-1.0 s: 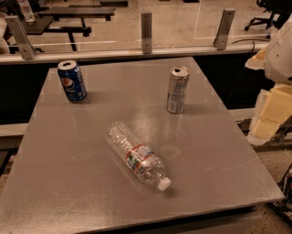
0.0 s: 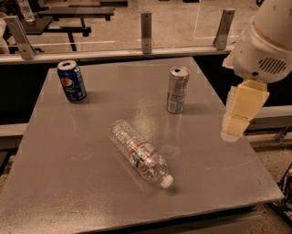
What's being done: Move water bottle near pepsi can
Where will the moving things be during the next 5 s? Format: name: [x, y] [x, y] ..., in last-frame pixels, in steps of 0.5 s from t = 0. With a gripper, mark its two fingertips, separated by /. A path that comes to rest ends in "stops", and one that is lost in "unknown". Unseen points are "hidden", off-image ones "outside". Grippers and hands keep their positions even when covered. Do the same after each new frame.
clear plastic water bottle: [141, 153] [141, 153] [141, 153] [141, 153] [141, 153] [141, 153] [141, 153] [135, 141] [130, 130] [119, 113] [108, 97]
robot gripper with yellow fingers: [229, 138]/[224, 65] [197, 144]/[200, 73] [165, 149]/[175, 81] [150, 159]/[175, 95] [136, 170]/[174, 109] [128, 177]/[171, 123] [134, 178]/[165, 135] [133, 162]/[156, 131] [133, 146]/[146, 127] [122, 127]/[135, 110] [110, 109]/[123, 92]

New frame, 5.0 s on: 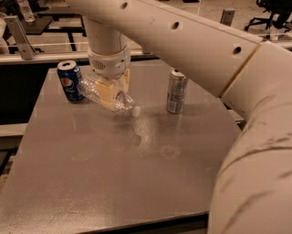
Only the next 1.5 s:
clear plastic water bottle: [108, 97] [105, 98] [106, 101] [108, 104]
robot gripper with yellow fingers: [110, 109]/[123, 92] [108, 111]/[120, 94] [102, 118]/[125, 87] [95, 124]/[130, 80]

